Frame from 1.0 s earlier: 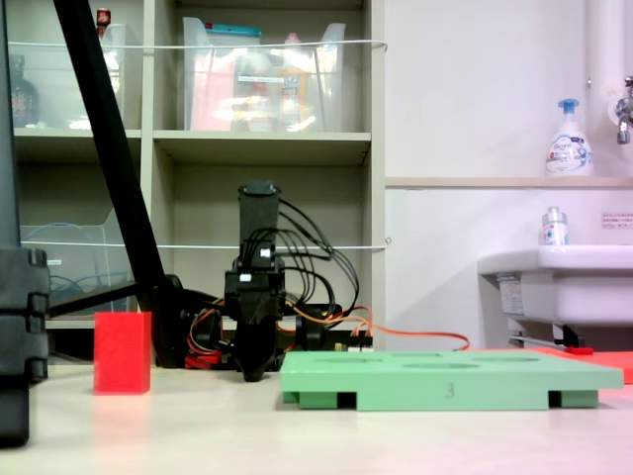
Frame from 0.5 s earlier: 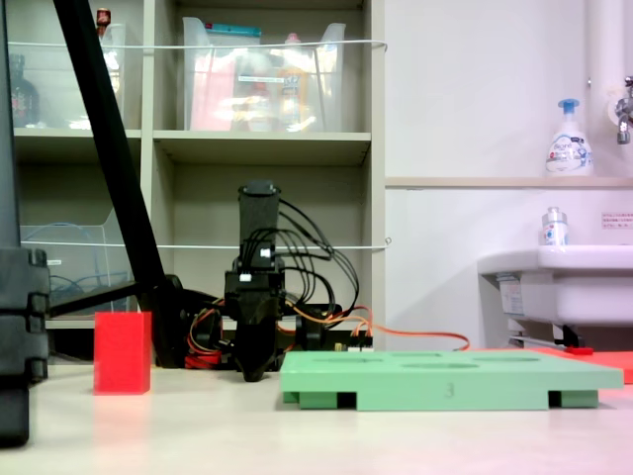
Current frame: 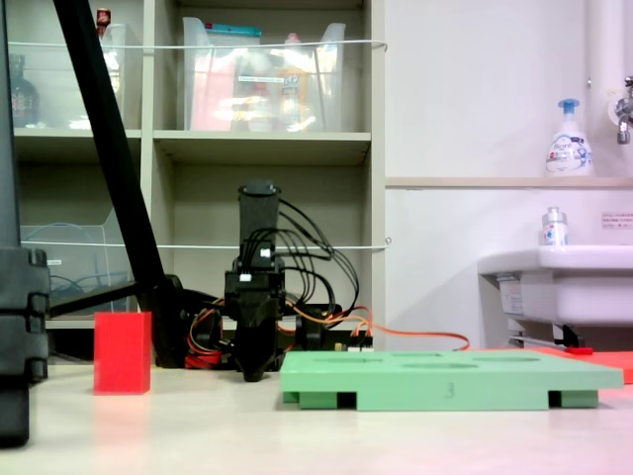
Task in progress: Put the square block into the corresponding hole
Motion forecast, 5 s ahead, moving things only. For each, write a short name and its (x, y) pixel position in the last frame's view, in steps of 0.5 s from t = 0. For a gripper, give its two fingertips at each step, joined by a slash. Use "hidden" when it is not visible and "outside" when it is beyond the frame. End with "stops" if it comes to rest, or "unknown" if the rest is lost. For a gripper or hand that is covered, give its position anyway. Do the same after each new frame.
red square block: (123, 353) (123, 353) (123, 353) (123, 353) (123, 353) (123, 353) (124, 353) (128, 353) (137, 346) (161, 329) (256, 318)
gripper: (261, 427)/(260, 401) (231, 427)/(222, 401) (228, 390)/(239, 387) (217, 305)/(239, 304) (204, 288)/(219, 295) (190, 303)/(195, 318) (185, 319)/(186, 345) (182, 339)/(180, 357) (183, 339)/(183, 355) (191, 313)/(195, 322) (272, 291)/(318, 294)

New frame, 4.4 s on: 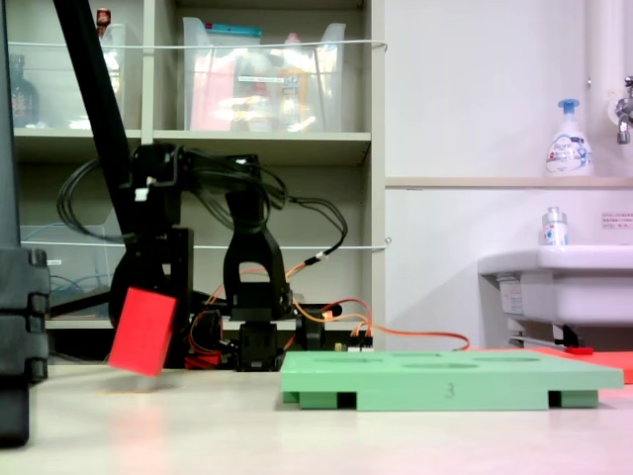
red square block: (142, 332) (237, 320) (332, 308) (409, 301) (413, 309) (417, 318) (420, 327) (422, 341) (416, 351) stops
gripper: (185, 322)/(186, 334) (254, 291)/(294, 293) (317, 302)/(365, 306) (345, 306)/(392, 309) (346, 314)/(392, 318) (351, 320)/(397, 325) (356, 327)/(402, 332) (355, 339)/(401, 345) (327, 314)/(406, 325) (273, 235)/(350, 214) (245, 281)/(264, 266)

